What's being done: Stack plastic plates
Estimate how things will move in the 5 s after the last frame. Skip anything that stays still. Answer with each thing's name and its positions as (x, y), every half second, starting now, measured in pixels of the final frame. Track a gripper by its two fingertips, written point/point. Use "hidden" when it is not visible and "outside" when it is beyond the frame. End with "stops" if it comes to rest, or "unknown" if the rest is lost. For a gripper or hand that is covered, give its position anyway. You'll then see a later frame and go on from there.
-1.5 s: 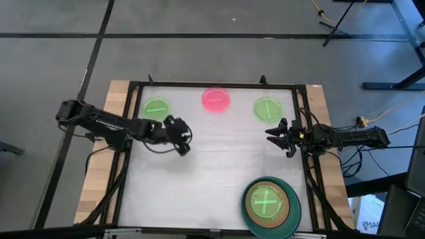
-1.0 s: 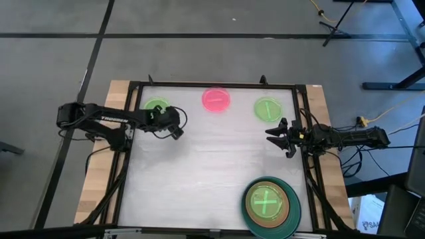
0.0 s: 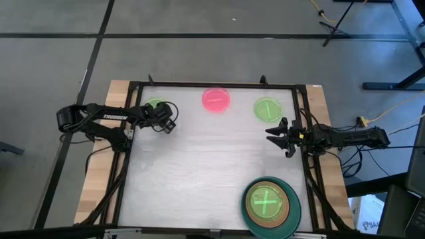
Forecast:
translucent green plate: (157, 110) (171, 113) (185, 117) (206, 133) (226, 150) (254, 180) (264, 199) stops
robot's left gripper: (163, 116)/(166, 119) (170, 118)/(170, 118) (189, 127)/(189, 127) (202, 139)/(202, 139) (218, 161)/(218, 161) (245, 189)/(245, 189) (252, 207)/(252, 208) (253, 207)/(252, 207) (250, 201)/(248, 206) (247, 171)/(246, 176) (244, 165)/(244, 170)
robot's right gripper: (267, 137)/(266, 131) (267, 137)/(266, 131) (267, 137)/(266, 131) (267, 137)/(266, 131) (267, 137)/(266, 131) (267, 137)/(266, 131) (266, 137)/(266, 131) (266, 137)/(266, 131) (266, 138)/(265, 132) (266, 138)/(265, 132) (265, 128)/(267, 122)

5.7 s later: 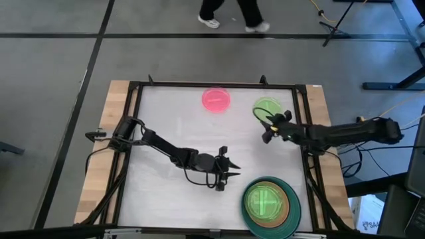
translucent green plate: (263, 202) (263, 202) (263, 202) (263, 202) (263, 202) (264, 197) (265, 192) stops
translucent green plate: (268, 110) (268, 110) (268, 110) (268, 147) (268, 185) (267, 194) stops
translucent green plate: (266, 202) (266, 202) (266, 202) (266, 202) (266, 202) (266, 198) (266, 193) stops
tan plate: (267, 204) (267, 204) (267, 204) (267, 204) (267, 204) (267, 201) (268, 196) stops
robot's left gripper: (241, 169)/(240, 173) (239, 173)/(239, 177) (239, 171)/(239, 176) (235, 166)/(235, 171) (235, 165)/(234, 170) (235, 165)/(234, 170) (235, 165)/(234, 170) (237, 165)/(236, 169) (233, 143)/(234, 147) (225, 129)/(226, 133) (220, 116)/(221, 120)
robot's right gripper: (261, 122)/(266, 117) (257, 121)/(261, 117) (260, 120)/(262, 118) (261, 141)/(261, 140) (275, 188)/(275, 188) (277, 208)/(277, 208) (274, 209)/(272, 201) (265, 198)/(263, 190) (258, 187)/(258, 179) (258, 183)/(258, 174) (253, 173)/(253, 165)

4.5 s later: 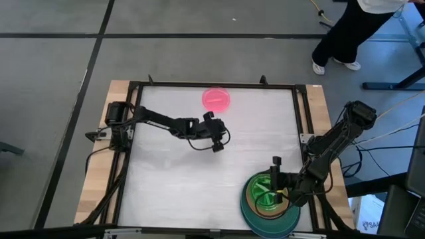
translucent pink plate: (216, 100) (216, 100) (216, 100) (216, 100) (216, 99) (217, 102) (222, 111) (229, 122) (233, 126) stops
robot's left gripper: (225, 129)/(226, 133) (220, 116)/(221, 120) (217, 112)/(218, 116) (216, 110)/(216, 113) (214, 110)/(215, 113) (216, 114)/(216, 114) (222, 122)/(222, 122) (227, 133)/(227, 133) (231, 140)/(231, 140) (231, 140)/(231, 140) (223, 140)/(222, 144)
robot's right gripper: (258, 183)/(258, 174) (253, 173)/(253, 165) (245, 154)/(246, 147) (242, 145)/(243, 138) (242, 144)/(243, 137) (242, 144)/(243, 137) (242, 139)/(243, 132) (241, 135)/(242, 127) (241, 139)/(240, 130) (241, 135)/(241, 135) (241, 136)/(241, 136)

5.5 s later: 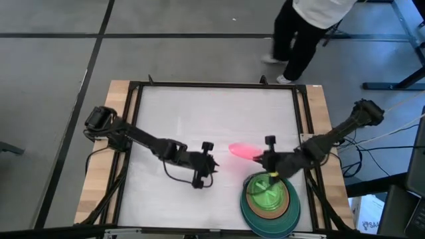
translucent pink plate: (246, 151) (263, 185) (268, 183) (269, 182) (268, 184) (268, 187) (267, 189) (267, 191) stops
robot's left gripper: (219, 166)/(218, 170) (217, 186)/(216, 191) (213, 194)/(212, 199) (213, 192)/(212, 198) (214, 192)/(212, 197) (214, 192)/(213, 197) (214, 192)/(212, 197) (215, 190)/(214, 195) (213, 187)/(212, 192) (206, 175)/(205, 180) (192, 150)/(192, 155)
robot's right gripper: (253, 159)/(253, 158) (276, 196)/(276, 196) (278, 188)/(278, 188) (278, 185)/(278, 185) (281, 191)/(280, 191) (279, 194)/(279, 190) (284, 202)/(283, 195) (279, 197)/(278, 190) (273, 188)/(274, 181) (266, 183)/(267, 176) (252, 170)/(252, 163)

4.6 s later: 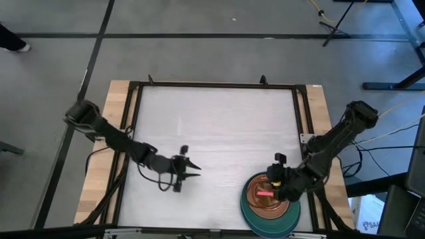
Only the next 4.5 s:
robot's left gripper: (202, 171)/(202, 176) (190, 145)/(190, 149) (178, 134)/(179, 138) (175, 134)/(175, 135) (175, 134)/(175, 135) (174, 137)/(174, 137) (169, 132)/(169, 132) stops
robot's right gripper: (264, 181)/(265, 174) (249, 167)/(249, 160) (244, 144)/(244, 138) (259, 134)/(259, 133) (271, 132)/(271, 132) (267, 134)/(267, 134) stops

